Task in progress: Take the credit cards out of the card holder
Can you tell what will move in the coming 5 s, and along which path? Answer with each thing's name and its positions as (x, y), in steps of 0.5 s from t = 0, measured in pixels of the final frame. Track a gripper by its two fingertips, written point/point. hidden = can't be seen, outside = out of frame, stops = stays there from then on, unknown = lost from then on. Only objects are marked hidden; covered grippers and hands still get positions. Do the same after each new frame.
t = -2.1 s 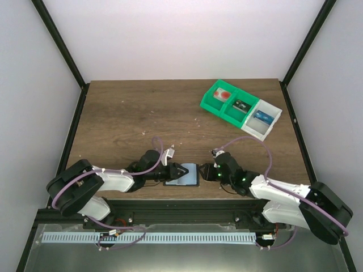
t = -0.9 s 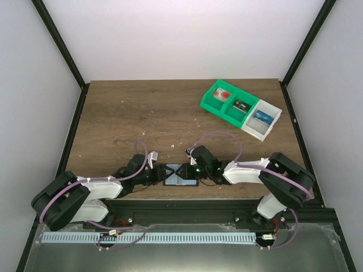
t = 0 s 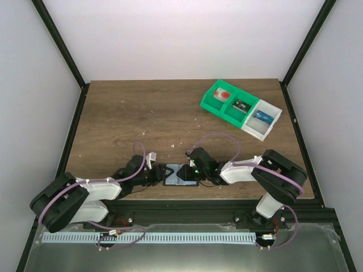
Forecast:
robot's left gripper: (167, 174)/(174, 170) (166, 175)/(173, 171) (168, 174)/(174, 170) (169, 175)/(175, 171) (172, 173)/(178, 169) (175, 171)/(179, 169) (173, 172)/(178, 169) (173, 172)/(173, 172) (180, 167)/(180, 167) (180, 168)/(186, 166) (167, 175)/(177, 172)
robot's right gripper: (176, 172)/(179, 172) (177, 172)/(179, 172) (176, 172)/(178, 172) (177, 172)/(178, 172) (177, 172)/(179, 173) (177, 173)/(179, 173) (184, 169)/(187, 169) (189, 169)/(192, 170) (190, 172)/(193, 172) (192, 170)/(195, 171) (193, 171)/(197, 172)

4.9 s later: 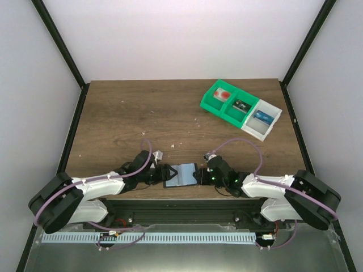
robot's left gripper: (168, 175)/(177, 172) (167, 175)/(177, 171) (165, 175)/(175, 172) (166, 175)/(176, 171) (170, 173)/(179, 170) (174, 170)/(183, 167) (182, 172)/(190, 169) (180, 167)/(188, 164) (167, 169)/(177, 164) stops

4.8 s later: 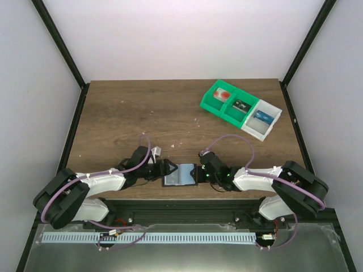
robot's left gripper: (167, 171)/(178, 167) (172, 170)/(182, 166) (168, 170)/(179, 165) (166, 172)/(178, 168) (165, 173)/(177, 168) (164, 172)/(176, 168) (166, 172)/(178, 167) (170, 171)/(181, 166) (174, 172)/(184, 167) (174, 172)/(185, 168) (165, 173)/(175, 167)

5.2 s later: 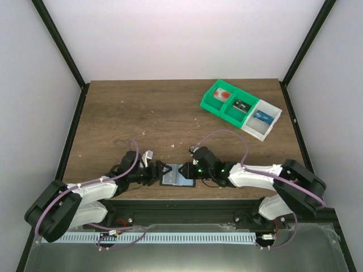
robot's left gripper: (163, 175)/(172, 168) (163, 173)/(171, 167) (162, 173)/(171, 167) (162, 175)/(171, 168) (161, 175)/(170, 169) (162, 174)/(171, 168) (165, 168)/(175, 164) (166, 169)/(176, 164) (170, 172)/(179, 167) (174, 172)/(182, 166) (182, 173)/(189, 168)
robot's right gripper: (178, 168)/(181, 168) (176, 171)/(178, 172) (177, 171)/(179, 171) (174, 169)/(176, 170) (176, 170)/(176, 170) (176, 170)/(176, 170) (176, 170)/(176, 170) (176, 170)/(176, 170) (176, 170)/(176, 170) (180, 169)/(184, 169) (194, 162)/(198, 163)

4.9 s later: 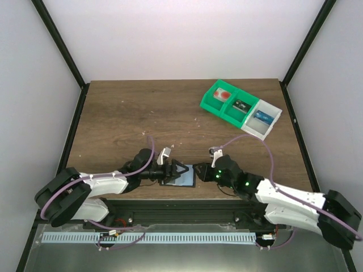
black VIP card: (168, 175) (168, 175) (168, 175) (168, 175) (170, 174) (171, 173) (172, 171) (177, 173) stops
robot's left gripper: (181, 173)/(189, 168) (178, 167)/(186, 161) (162, 172)/(171, 165) (163, 172)/(171, 166) (164, 173)/(172, 165) (170, 172)/(178, 166) (174, 172)/(181, 165) (177, 172)/(184, 166) (176, 170)/(182, 165) (171, 170)/(174, 168) (170, 173)/(174, 171)
robot's right gripper: (193, 163)/(197, 163) (193, 165)/(198, 165) (173, 164)/(176, 165) (174, 171)/(174, 171) (174, 171)/(174, 171) (174, 171)/(174, 171) (179, 172)/(180, 172) (185, 170)/(187, 170) (187, 168)/(189, 169) (183, 168)/(185, 169) (182, 172)/(184, 172)

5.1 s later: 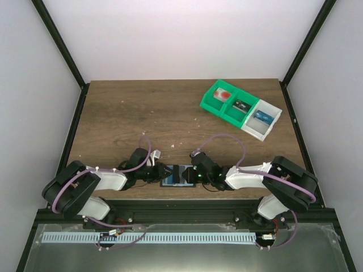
black VIP card: (179, 175) (179, 175) (180, 174) (176, 164) (172, 153) (171, 145) (175, 145) (177, 147) (176, 149) (182, 150) (183, 151)
robot's left gripper: (171, 173)/(174, 171) (173, 173)/(175, 172) (175, 172)/(175, 172) (169, 169)/(169, 169) (166, 146)/(166, 146) (166, 146)/(166, 146) (170, 149)/(170, 149) (170, 150)/(170, 150) (172, 153)/(172, 153) (157, 141)/(169, 149) (172, 152)/(175, 156)
robot's right gripper: (182, 172)/(184, 172) (182, 172)/(184, 172) (182, 172)/(184, 172) (183, 166)/(186, 166) (178, 150)/(183, 148) (183, 132)/(189, 134) (181, 142)/(187, 148) (180, 140)/(184, 147) (176, 144)/(177, 147) (187, 149)/(187, 149) (193, 149)/(193, 149)

